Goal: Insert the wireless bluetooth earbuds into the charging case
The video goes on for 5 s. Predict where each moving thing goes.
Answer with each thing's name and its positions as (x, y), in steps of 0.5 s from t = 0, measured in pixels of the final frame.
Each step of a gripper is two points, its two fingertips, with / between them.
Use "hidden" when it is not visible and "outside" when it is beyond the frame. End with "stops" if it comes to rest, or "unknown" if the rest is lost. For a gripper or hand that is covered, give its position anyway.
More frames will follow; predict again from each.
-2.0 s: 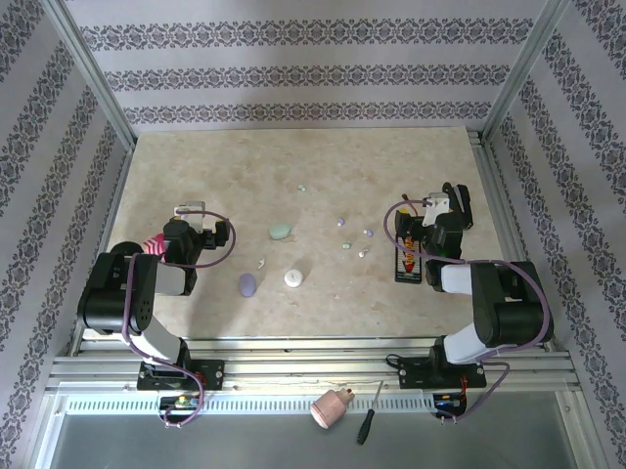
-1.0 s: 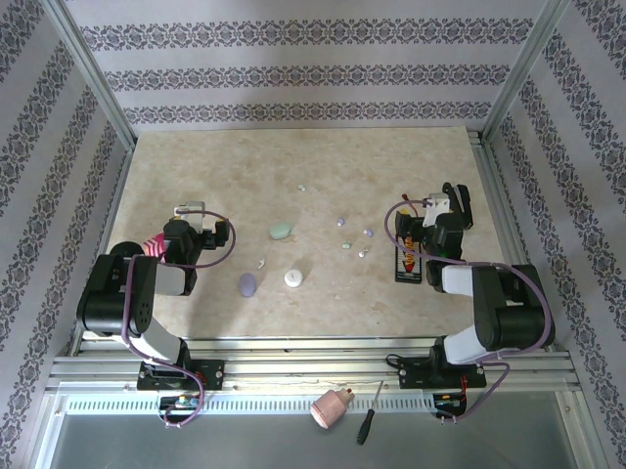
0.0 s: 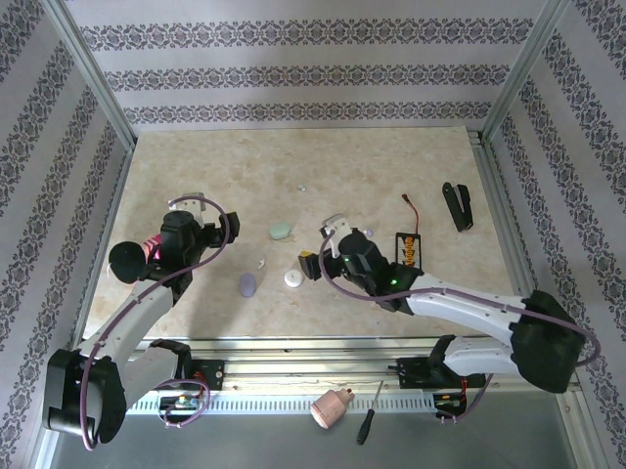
robot's left gripper: (197, 218)/(231, 215) (198, 224)/(231, 219) (197, 228)/(230, 223) (198, 229)/(231, 224) (197, 229)/(230, 224) (198, 229)/(230, 224) (198, 229)/(230, 224) (206, 232)/(237, 226) (249, 259)/(270, 252) (281, 260)/(293, 254) (293, 258)/(296, 256)
robot's right gripper: (305, 252)/(336, 236) (288, 268)/(313, 255) (287, 278)/(308, 267) (287, 283)/(305, 272) (292, 284)/(310, 273) (293, 282)/(310, 272) (294, 280)/(308, 272) (299, 270)/(310, 260) (299, 261)/(305, 247) (295, 266)/(299, 252) (296, 266)/(302, 250)

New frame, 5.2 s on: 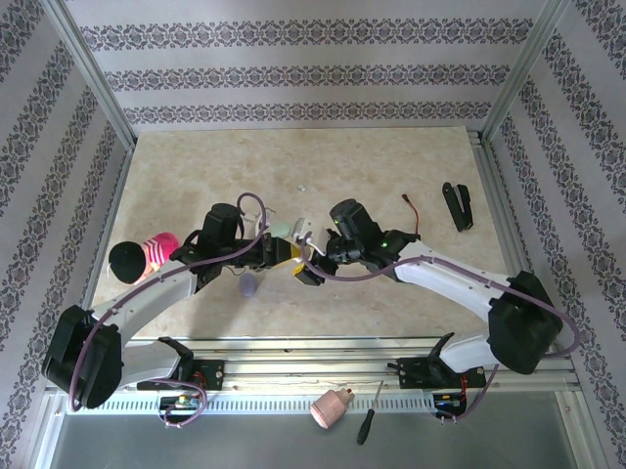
white round charging case: hidden hidden hidden (303, 236) (301, 238) (298, 243) (298, 245) (298, 247) (298, 246) (297, 252) (298, 254)
robot's left gripper: (295, 255)/(298, 253) (296, 239)/(298, 241) (298, 233)/(298, 236) (299, 236)/(299, 241) (299, 241)/(301, 251) (301, 248)/(302, 254) (302, 254)/(303, 259) (298, 255)/(300, 262) (298, 245)/(299, 253) (297, 254)/(299, 261) (299, 255)/(300, 262)
robot's right gripper: (295, 270)/(303, 246) (313, 247)/(320, 229) (309, 238)/(311, 229) (306, 236)/(307, 232) (306, 241)/(306, 238) (301, 247)/(301, 244) (303, 239)/(307, 227) (324, 213)/(339, 196) (363, 221)/(388, 223) (345, 239)/(370, 237) (339, 250)/(364, 246)

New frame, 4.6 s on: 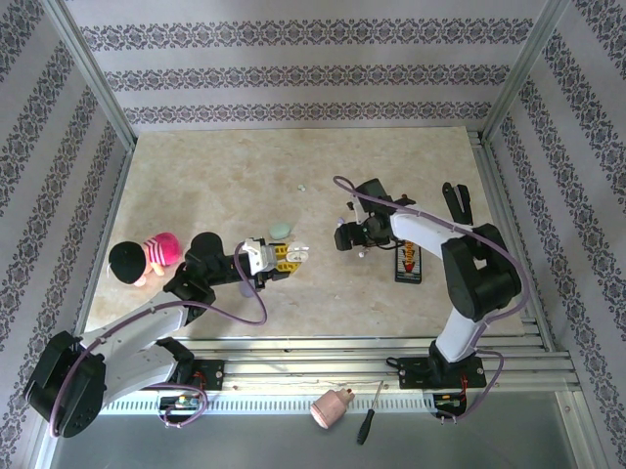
white round charging case: (297, 253) (299, 255) (300, 257) (301, 259) (301, 263) (301, 264) stops
robot's left gripper: (298, 254)/(299, 262) (299, 255)/(300, 262) (300, 257)/(302, 264) (301, 259)/(302, 266) (301, 264)/(302, 272) (301, 266)/(302, 273) stops
robot's right gripper: (342, 243)/(367, 240) (340, 252)/(365, 247) (346, 260)/(370, 255) (351, 258)/(368, 247) (355, 259)/(366, 249) (359, 259)/(369, 250) (361, 259)/(369, 251) (361, 259)/(367, 253) (360, 257)/(365, 253) (354, 267)/(359, 262) (349, 266)/(360, 256)

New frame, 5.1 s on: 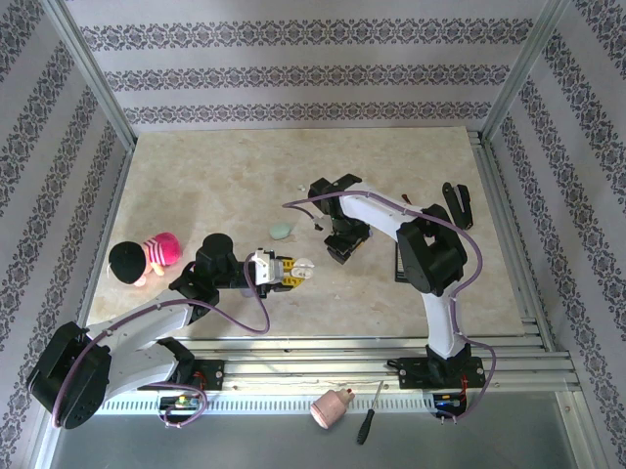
white round charging case: (303, 269) (303, 269) (303, 269) (303, 270) (303, 270) (303, 270) (303, 270) (303, 270) (315, 260) (319, 242) (321, 226)
white earbud: hidden (348, 254) (348, 255) (348, 257) (347, 259) (346, 260) (346, 260) (345, 258) (345, 249) (342, 235) (337, 222)
robot's left gripper: (303, 270)/(303, 278) (302, 270)/(303, 278) (302, 271)/(303, 278) (302, 271)/(303, 278) (302, 271)/(303, 279) (302, 271)/(303, 279) (302, 272)/(303, 279) (302, 272)/(303, 279) (310, 258)/(311, 266) (323, 244)/(326, 250) (321, 226)/(325, 231)
robot's right gripper: (346, 259)/(357, 248) (340, 257)/(353, 242) (340, 264)/(356, 249) (339, 272)/(355, 258) (336, 262)/(349, 251) (341, 262)/(349, 254) (342, 260)/(346, 255) (340, 258)/(345, 254) (339, 245)/(344, 243) (340, 223)/(344, 222) (335, 214)/(339, 213)

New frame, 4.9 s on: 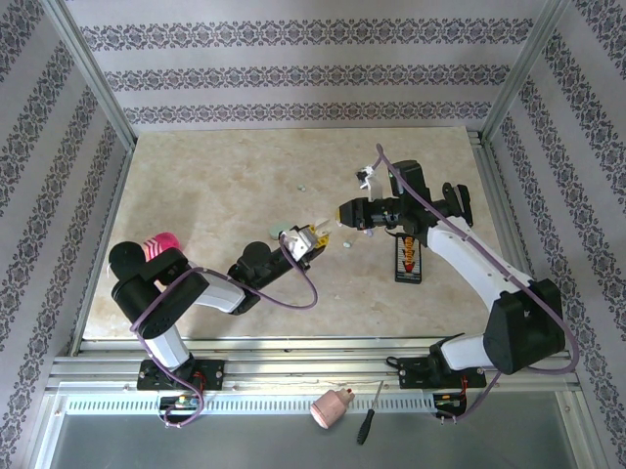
white round charging case: (321, 227) (321, 222) (321, 218) (320, 215) (318, 211) (300, 199) (264, 190) (243, 195) (239, 201) (240, 205) (243, 209)
white earbud: (338, 223) (330, 219) (325, 216) (323, 215) (320, 212) (302, 200) (266, 191) (245, 196) hidden hidden hidden
robot's left gripper: (321, 229)/(326, 235) (321, 223)/(326, 228) (322, 221)/(326, 226) (321, 219)/(326, 223) (319, 215)/(323, 219) (308, 209)/(313, 214) (260, 188)/(266, 191) (241, 202)/(247, 205) (240, 205)/(246, 208) (240, 207)/(246, 211) (241, 210)/(246, 214)
robot's right gripper: (336, 214)/(340, 214) (326, 212)/(329, 212) (325, 210)/(327, 210) (324, 209)/(326, 209) (325, 210)/(331, 210) (331, 212)/(344, 209) (311, 230)/(328, 228) (262, 250)/(277, 248) (257, 255)/(267, 253) (257, 258)/(266, 256) (257, 265)/(262, 263)

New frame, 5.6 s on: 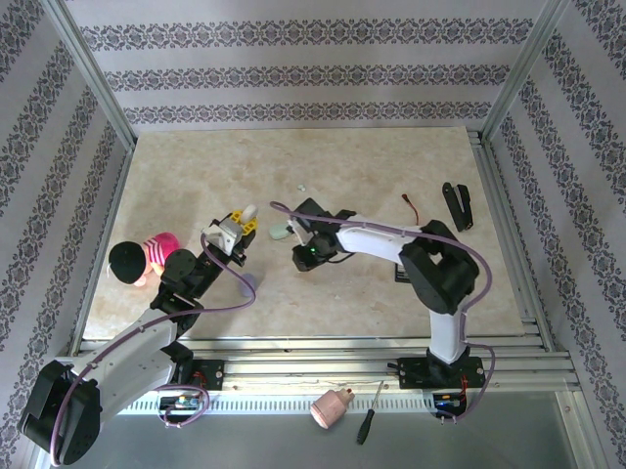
white round charging case: (248, 214) (256, 219) (276, 234) (287, 241) (287, 238) (269, 224) (254, 217) (248, 214) (246, 213) stops
white earbud: hidden hidden hidden hidden hidden (265, 222) (256, 219) (250, 216) (248, 215) stops
robot's left gripper: (247, 213)/(253, 217) (253, 217)/(258, 222) (276, 234)/(280, 240) (290, 247)/(292, 253) (291, 249)/(293, 255) (268, 226)/(272, 230) (252, 219)/(257, 223) (248, 216)/(253, 220) (247, 216)/(252, 219) (243, 217)/(249, 221) (242, 217)/(248, 220)
robot's right gripper: (299, 265)/(305, 262) (324, 279)/(336, 273) (310, 261)/(328, 240) (295, 251)/(308, 227) (298, 236)/(312, 216) (325, 227)/(348, 226) (325, 271)/(343, 279) (313, 278)/(328, 285) (313, 262)/(326, 268) (308, 278)/(322, 282) (314, 281)/(327, 285)

